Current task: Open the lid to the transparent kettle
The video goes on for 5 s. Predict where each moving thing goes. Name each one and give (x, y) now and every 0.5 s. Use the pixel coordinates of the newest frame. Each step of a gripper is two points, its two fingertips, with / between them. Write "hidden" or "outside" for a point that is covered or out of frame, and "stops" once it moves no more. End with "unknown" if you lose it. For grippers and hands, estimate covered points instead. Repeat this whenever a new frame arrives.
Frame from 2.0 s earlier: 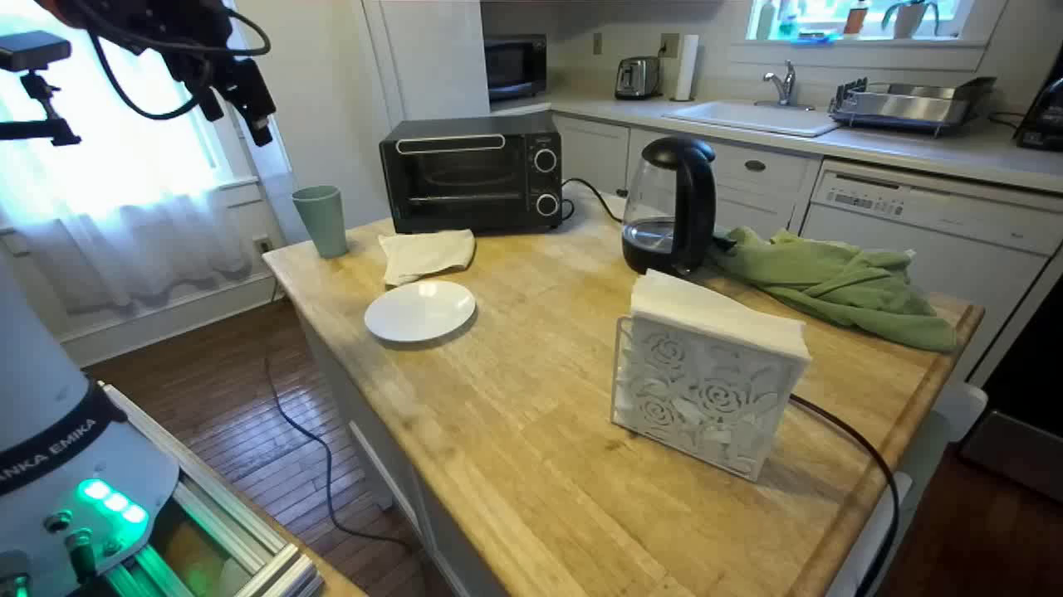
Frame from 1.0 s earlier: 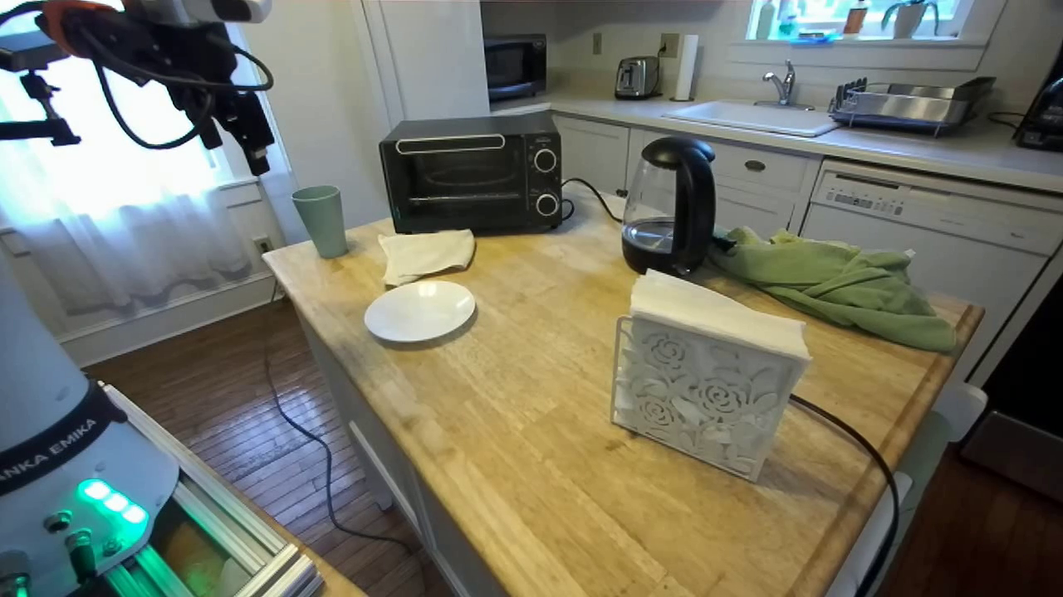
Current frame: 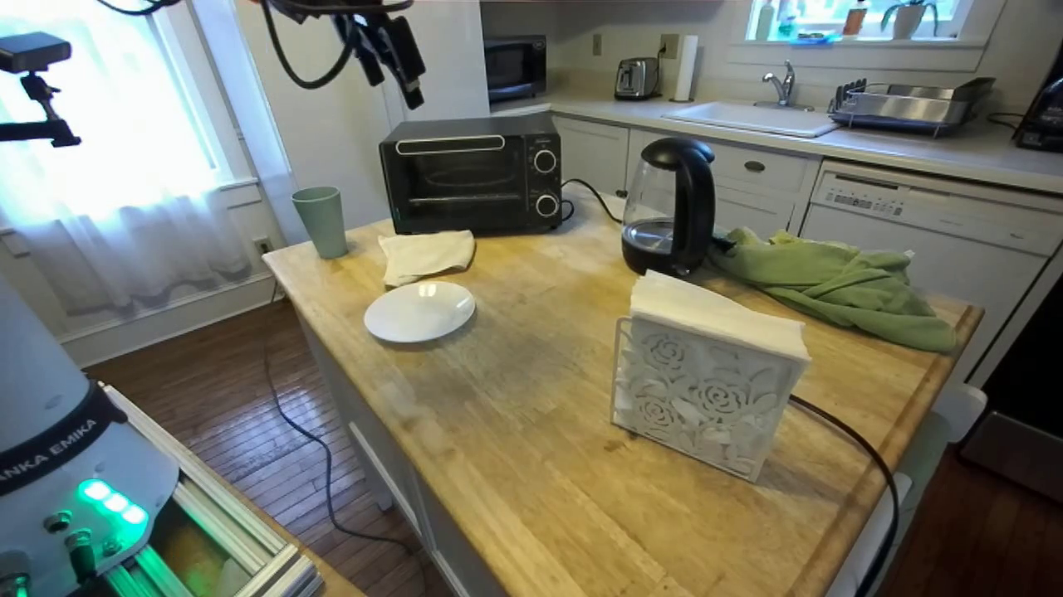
gripper: (416, 104)/(380, 83) (515, 87)/(485, 55) (586, 79)/(558, 40) (655, 107)/(625, 67) (656, 103)/(625, 65) (656, 114)/(628, 74) (683, 134)/(665, 105) (712, 141)/(707, 133) (709, 159)/(709, 159) stops

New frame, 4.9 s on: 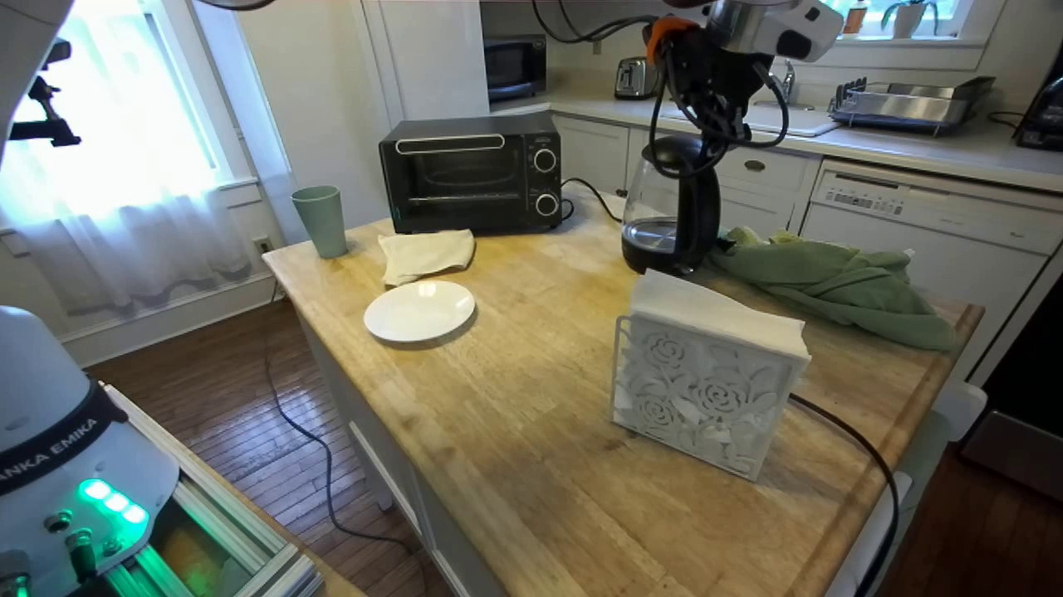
black kettle lid: (676, 149) (676, 149) (676, 149) (676, 149) (676, 149) (676, 149) (676, 149) (676, 148) (689, 121) stops

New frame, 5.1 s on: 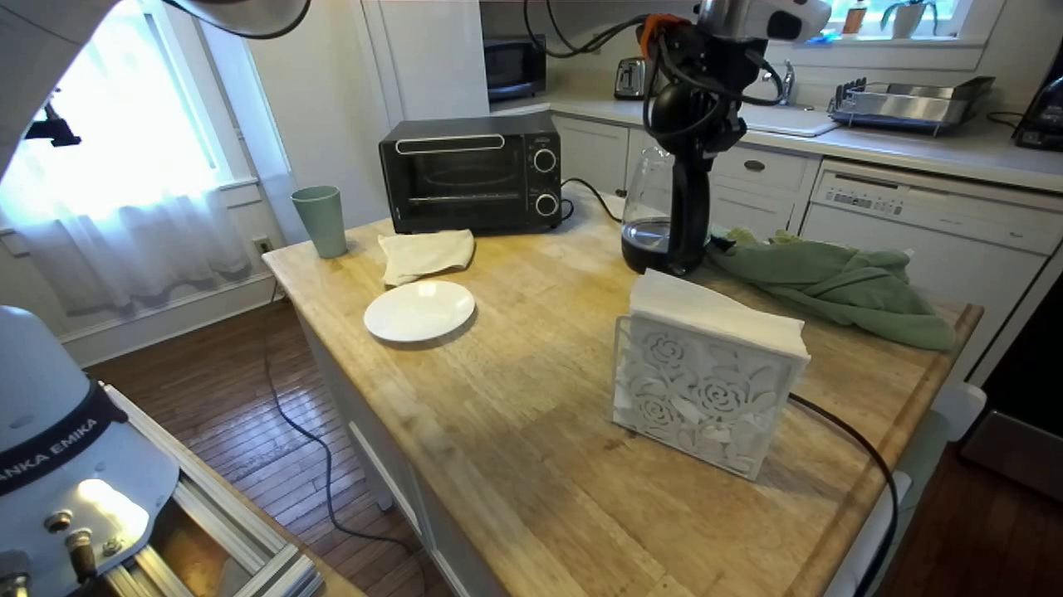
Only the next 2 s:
gripper: (703, 172)/(702, 172) (697, 164)/(697, 164) (722, 123)/(719, 118) (720, 42)/(685, 20) (701, 15)/outside

